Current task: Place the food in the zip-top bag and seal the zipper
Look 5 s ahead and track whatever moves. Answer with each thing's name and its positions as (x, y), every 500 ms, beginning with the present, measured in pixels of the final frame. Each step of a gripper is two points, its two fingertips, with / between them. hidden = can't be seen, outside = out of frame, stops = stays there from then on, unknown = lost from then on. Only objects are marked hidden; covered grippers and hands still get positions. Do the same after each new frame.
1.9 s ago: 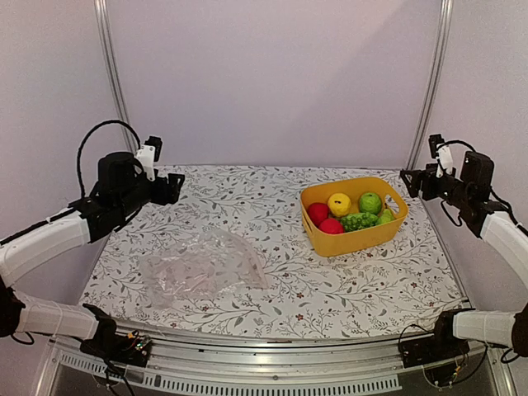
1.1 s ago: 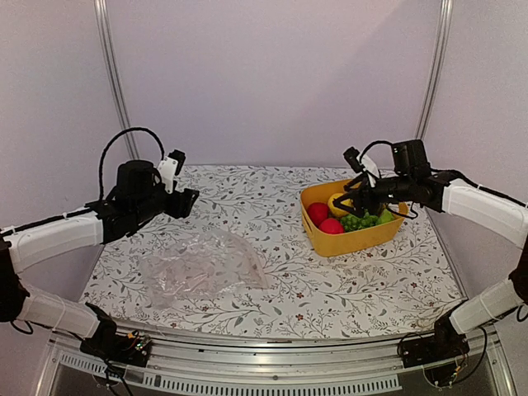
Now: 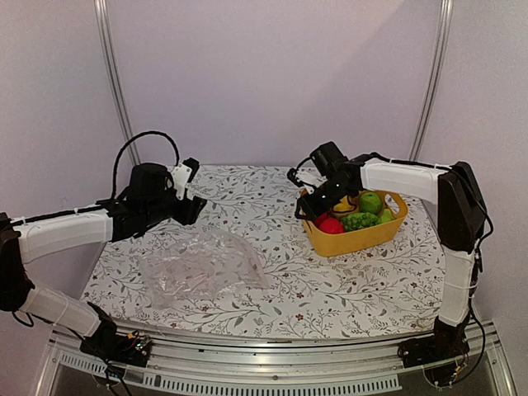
yellow plastic basket: (353, 217) (332, 215) (353, 232) (361, 234) stops
clear zip-top bag: (204, 266) (204, 266) (204, 266) (204, 266) (204, 266) (204, 266) (203, 267) (200, 268) (197, 269) (196, 266) (216, 217)
yellow apple: (339, 205) (319, 206) (332, 234) (337, 238) stops
green apple: (370, 204) (334, 191) (339, 209) (340, 212) (340, 212) (340, 212) (340, 212) (340, 212) (340, 212) hidden (340, 212)
red apple: (319, 215) (312, 221) (333, 253) (339, 259) stops
red apple: (331, 229) (337, 230) (359, 258) (366, 263) stops
robot's left gripper: (187, 192)/(206, 203) (190, 193)/(209, 204) (210, 199)/(228, 212) (221, 219)/(246, 229) (198, 249)/(232, 264) (146, 246)/(178, 243) (151, 249)/(182, 248) (170, 239)/(201, 239) (169, 239)/(197, 238) (169, 252)/(196, 252) (153, 190)/(184, 189)
robot's right gripper: (298, 216)/(306, 211) (312, 227)/(313, 227) (351, 265)/(351, 265) (352, 255)/(353, 233) (301, 219)/(306, 208) (259, 233)/(266, 228) (253, 256)/(260, 255) (247, 259)/(251, 260) (245, 264)/(250, 266) (240, 264)/(241, 264) (248, 204)/(248, 203)

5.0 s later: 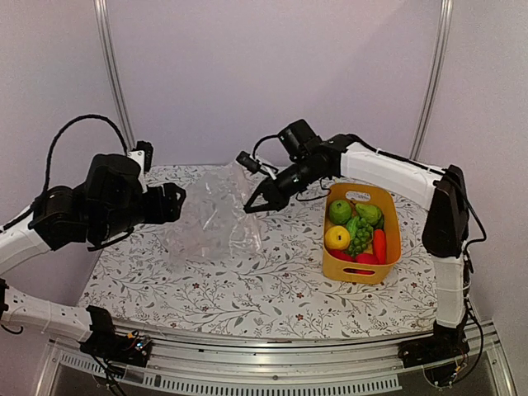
clear zip-top bag: (214, 217) (246, 214) (245, 233) (235, 255) (235, 255) (235, 255) (231, 253) (223, 241) (226, 228) (229, 222) (231, 221)
robot's left gripper: (154, 195)/(185, 194) (152, 166)/(186, 170) (168, 174)/(199, 184) (219, 214)/(243, 228) (268, 235)/(286, 246) (265, 253)/(283, 265) (263, 260)/(269, 264) (249, 236)/(249, 236) (253, 216)/(253, 216) stops
robot's right gripper: (246, 212)/(246, 212) (270, 228)/(270, 228) (285, 264)/(281, 251) (324, 239)/(325, 218) (377, 212)/(388, 200) (378, 208)/(389, 197) (377, 209)/(388, 198) (368, 212)/(381, 197) (342, 227)/(355, 209) (331, 239)/(344, 222) (333, 241)/(343, 230)

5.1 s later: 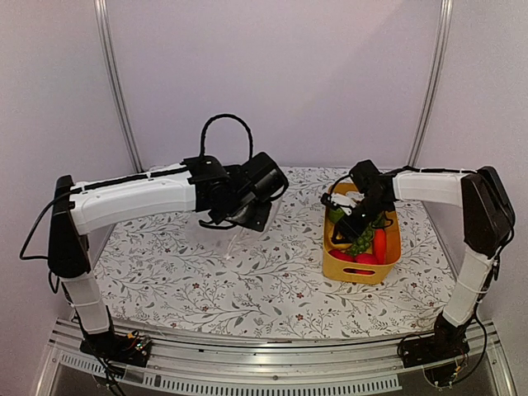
clear zip-top bag: (231, 221) (243, 216) (259, 207) (273, 201) (271, 199) (264, 202) (265, 205) (256, 200) (256, 199) (264, 203) (267, 203)
yellow apple: (338, 237) (337, 191) (327, 166) (311, 170) (303, 175) (287, 190) (257, 218) (239, 230) (245, 230) (256, 232) (256, 232)
robot's left gripper: (251, 214)/(251, 214) (260, 210)/(260, 210) (278, 192)/(278, 192) (283, 194)/(283, 194) (285, 175)/(285, 175) (287, 175)/(287, 175) (282, 183)/(282, 183) (264, 186)/(264, 186) (243, 175)/(243, 175) (255, 188)/(255, 188) (256, 190)/(256, 190)
robot's right gripper: (335, 240)/(345, 229) (340, 199)/(350, 185) (323, 156)/(324, 145) (306, 165)/(304, 157) (303, 177)/(304, 169) (285, 192)/(295, 180) (283, 198)/(297, 176) (325, 179)/(337, 154) (347, 207)/(361, 190) (339, 219)/(352, 207) (334, 215)/(349, 203)

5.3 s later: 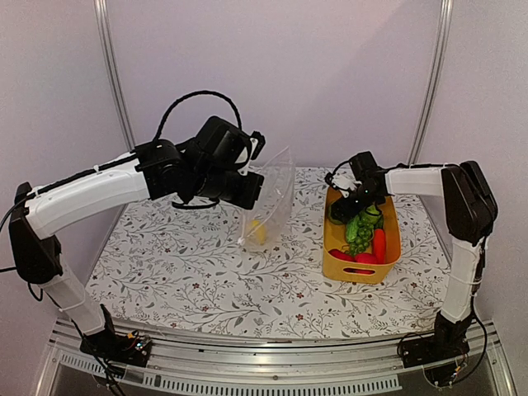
clear zip-top bag: (268, 203) (268, 202) (269, 202) (270, 202) (271, 203) (271, 204) (268, 204) (265, 205) (264, 198) (262, 196) (248, 191)
yellow apple: (257, 232) (257, 231) (255, 232) (254, 232) (254, 232) (254, 232) (250, 234) (243, 237) (240, 235) (252, 229) (232, 231)
green apple: (339, 212) (345, 209) (347, 174) (326, 154) (300, 158) (289, 171) (288, 178) (274, 207) (261, 225) (271, 219) (254, 221)
robot's left gripper: (257, 191)/(257, 191) (258, 189)/(258, 189) (262, 188)/(262, 188) (272, 185)/(272, 185) (275, 185)/(275, 185) (272, 192)/(272, 192) (269, 184)/(269, 184) (276, 186)/(276, 186) (270, 186)/(270, 186) (234, 172)/(234, 172) (234, 154)/(234, 154)
robot's right gripper: (333, 216)/(348, 204) (338, 216)/(352, 205) (346, 177)/(359, 164) (326, 166)/(331, 147) (299, 169)/(301, 154) (290, 167)/(291, 155) (290, 184)/(297, 172) (281, 186)/(296, 169) (291, 168)/(305, 147) (332, 140)/(346, 122) (339, 150)/(355, 135)

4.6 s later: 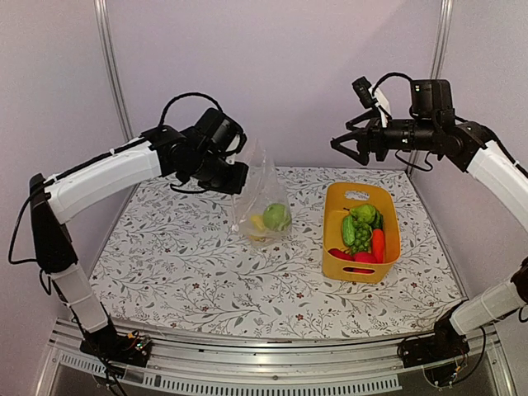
clear zip-top bag: (262, 198) (243, 189) (242, 205) (239, 206) (237, 206) (236, 206) (235, 207) (236, 207) (238, 207) (243, 208) (248, 209)
yellow apple: (258, 228) (223, 232) (219, 235) (219, 234) (219, 234) (218, 233) (218, 233) (218, 233) (219, 234) (222, 235) (225, 237)
green apple: (276, 217) (245, 223) (241, 233) (240, 232) (240, 231) (240, 231) (239, 232) (240, 232) (242, 232) (244, 234) (247, 236)
red apple: (338, 258) (338, 258) (338, 258) (338, 258) (338, 258) (338, 258) (337, 256) (337, 252) (335, 233) (324, 198) (310, 169)
robot's left gripper: (240, 185)/(240, 185) (233, 154)/(233, 154) (231, 177)/(231, 177) (228, 180)/(228, 180) (226, 181)/(226, 181) (225, 182)/(225, 182) (224, 182)/(224, 182) (225, 184)/(225, 184) (228, 182)/(228, 182) (234, 182)/(234, 182) (242, 183)/(242, 183)
robot's right gripper: (333, 144)/(347, 127) (339, 156)/(356, 141) (346, 183)/(362, 170) (344, 202)/(357, 191) (348, 239)/(355, 224) (344, 250)/(348, 235) (344, 265)/(347, 249) (342, 267)/(344, 255) (347, 246)/(350, 232) (347, 214)/(350, 199) (317, 180)/(318, 161)

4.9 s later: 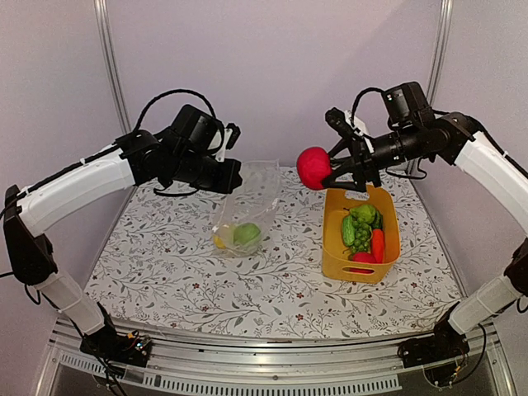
clear zip-top bag: (248, 209) (251, 212) (250, 213) (249, 216) (249, 216) (248, 218) (248, 218) (248, 218) (243, 207) (246, 223) (248, 223)
yellow apple: (224, 237) (228, 239) (225, 242) (226, 249) (225, 248) (225, 248) (226, 247) (226, 247) (217, 241) (219, 253) (219, 253)
green apple: (247, 236) (252, 236) (252, 238) (252, 247) (252, 246) (252, 247) (252, 249) (252, 248) (245, 243) (245, 257) (245, 257)
red apple: (315, 168) (284, 170) (269, 176) (241, 224) (247, 229) (249, 229) (252, 230) (251, 229) (244, 225) (245, 235) (245, 235)
robot's left gripper: (241, 183)/(241, 183) (246, 183)/(246, 183) (247, 183)/(247, 183) (248, 182)/(248, 182) (246, 182)/(246, 182) (248, 184)/(248, 184) (242, 181)/(251, 183) (236, 193)/(244, 194) (234, 171)/(234, 171) (238, 194)/(238, 194) (239, 195)/(239, 195)
robot's right gripper: (322, 183)/(323, 164) (290, 182)/(292, 166) (277, 184)/(284, 169) (275, 188)/(286, 169) (284, 206)/(284, 181) (264, 227)/(261, 204) (261, 219)/(261, 219) (258, 213)/(258, 213) (255, 208)/(255, 205) (257, 203)/(257, 192) (314, 178)/(316, 165)

